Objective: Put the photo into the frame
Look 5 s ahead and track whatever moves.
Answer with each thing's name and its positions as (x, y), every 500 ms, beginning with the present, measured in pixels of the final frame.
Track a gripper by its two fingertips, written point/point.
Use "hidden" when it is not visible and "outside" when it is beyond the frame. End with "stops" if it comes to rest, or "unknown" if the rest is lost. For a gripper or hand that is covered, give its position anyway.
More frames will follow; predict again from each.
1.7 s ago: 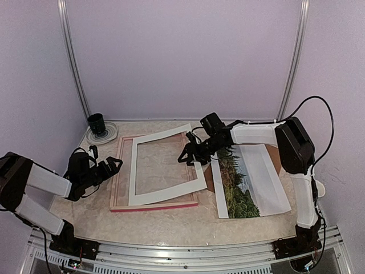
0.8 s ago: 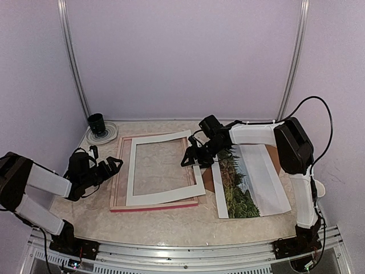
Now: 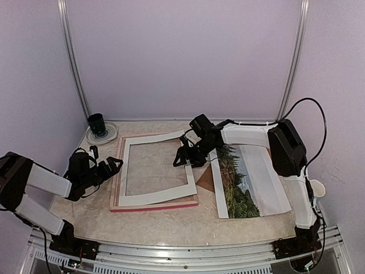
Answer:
robot's left gripper: (109, 170)/(122, 161) (109, 170)/(122, 161) (109, 170)/(122, 161) (109, 170)/(122, 161) (109, 170)/(122, 161) (109, 170)/(121, 161) (109, 170)/(121, 161) (121, 167)/(134, 161) (150, 161)/(165, 159) (184, 166)/(200, 170) (209, 171)/(224, 176)
robot's right gripper: (174, 166)/(185, 168) (171, 164)/(182, 166) (171, 166)/(182, 167) (174, 167)/(186, 168) (175, 165)/(188, 165) (177, 162)/(193, 161) (195, 159)/(213, 160) (223, 157)/(240, 161) (243, 159)/(260, 165) (262, 165)/(279, 173) (267, 172)/(284, 181)

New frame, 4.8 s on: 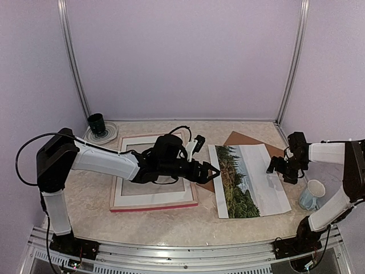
landscape photo: (245, 179) (245, 179) (245, 179) (246, 179) (246, 179) (246, 179) (247, 173) (248, 164) (249, 155) (249, 140) (242, 134)
robot's left gripper: (204, 168)/(219, 174) (215, 177)/(230, 180) (217, 183)/(232, 185) (218, 183)/(233, 185) (218, 183)/(233, 185) (218, 183)/(233, 185) (218, 183)/(233, 185) (218, 183)/(233, 184) (208, 177)/(223, 175) (195, 158)/(209, 154) (167, 158)/(182, 153)
robot's right gripper: (267, 171)/(284, 180) (266, 172)/(283, 181) (265, 171)/(280, 180) (264, 164)/(277, 174) (265, 168)/(278, 176) (271, 174)/(277, 178) (275, 173)/(275, 174) (276, 173)/(277, 174) (276, 146)/(276, 146) (274, 121)/(274, 121) (268, 103)/(268, 103)

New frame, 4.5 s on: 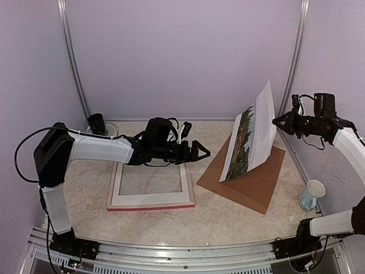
landscape photo: (249, 140) (242, 134) (233, 132) (218, 142) (205, 148) (200, 149) (198, 152) (197, 153) (197, 152) (208, 156) (221, 161)
robot's left gripper: (195, 158)/(209, 154) (167, 158)/(182, 153) (146, 156)/(162, 150) (125, 163)/(140, 154) (135, 157)/(150, 149) (158, 133)/(171, 124) (167, 123)/(180, 112) (173, 118)/(185, 107) (175, 121)/(183, 112) (169, 141)/(178, 132) (177, 147)/(188, 140)
robot's right gripper: (274, 121)/(274, 121) (268, 103)/(268, 103) (250, 114)/(250, 114) (224, 123)/(224, 123) (212, 122)/(212, 122) (198, 124)/(199, 125) (189, 128)/(190, 129) (186, 131)/(187, 132) (181, 136)/(183, 138) (177, 144)/(181, 146) (232, 150)/(239, 156)

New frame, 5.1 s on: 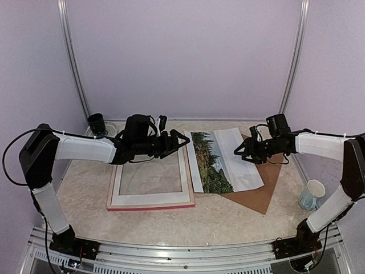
landscape photo: (222, 162) (222, 162) (222, 162) (222, 162) (222, 162) (222, 162) (227, 156) (230, 147) (222, 145) (208, 142) (192, 140)
robot's left gripper: (178, 148)/(189, 141) (192, 162)/(205, 157) (194, 165)/(207, 160) (192, 163)/(206, 157) (188, 158)/(202, 151) (185, 155)/(199, 148) (183, 156)/(197, 149) (179, 153)/(192, 145) (171, 144)/(184, 136) (165, 140)/(178, 130) (155, 130)/(167, 120)
robot's right gripper: (234, 152)/(241, 158) (253, 173)/(261, 180) (262, 182)/(269, 189) (261, 180)/(267, 187) (258, 179)/(263, 185) (256, 181)/(259, 184) (260, 174)/(260, 174) (254, 150)/(254, 150) (237, 139)/(237, 139) (213, 138)/(213, 138) (188, 152)/(188, 152)

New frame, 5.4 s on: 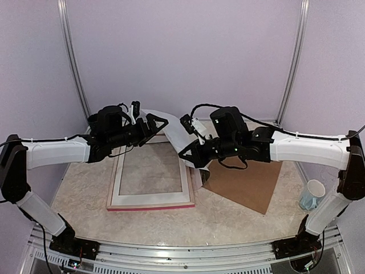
landscape photo: (184, 141) (178, 145) (171, 151) (165, 158) (160, 163) (157, 167) (156, 169) (154, 174) stops
robot's left gripper: (155, 132)/(167, 122) (156, 137)/(167, 126) (145, 152)/(153, 139) (139, 151)/(144, 142) (137, 155)/(139, 151) (134, 162)/(134, 162) (131, 166)/(131, 166) (128, 173)/(128, 172) (127, 177)/(128, 176) (126, 178)/(128, 176) (125, 180)/(128, 177)
robot's right gripper: (179, 156)/(179, 156) (171, 162)/(171, 162) (156, 173)/(156, 173) (143, 182)/(143, 182) (141, 190)/(142, 189) (138, 197)/(145, 187) (158, 171)/(166, 164) (180, 165)/(190, 163) (187, 179)/(196, 179) (188, 185)/(194, 186) (192, 186)/(194, 188)

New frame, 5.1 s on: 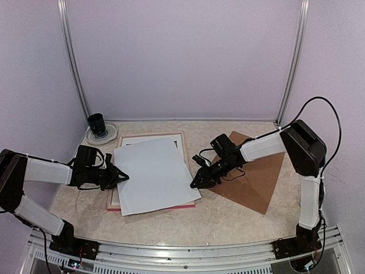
landscape photo: (153, 175) (153, 178) (154, 176) (155, 175) (156, 174) (156, 171) (154, 169) (153, 168) (154, 168) (154, 166) (153, 162)
robot's left gripper: (125, 180)/(128, 177) (122, 182)/(128, 177) (121, 181)/(127, 175) (120, 179)/(130, 171) (116, 174)/(129, 163) (106, 166)/(119, 153) (106, 174)/(119, 160) (107, 176)/(120, 163) (108, 180)/(120, 166) (109, 179)/(122, 166) (111, 176)/(122, 164)
robot's right gripper: (192, 186)/(194, 187) (193, 185)/(193, 185) (191, 182)/(191, 182) (194, 185)/(194, 185) (192, 186)/(192, 186) (192, 186)/(192, 186) (186, 183)/(186, 183) (183, 177)/(187, 180) (181, 171)/(187, 175) (178, 158)/(183, 162) (179, 161)/(180, 162)

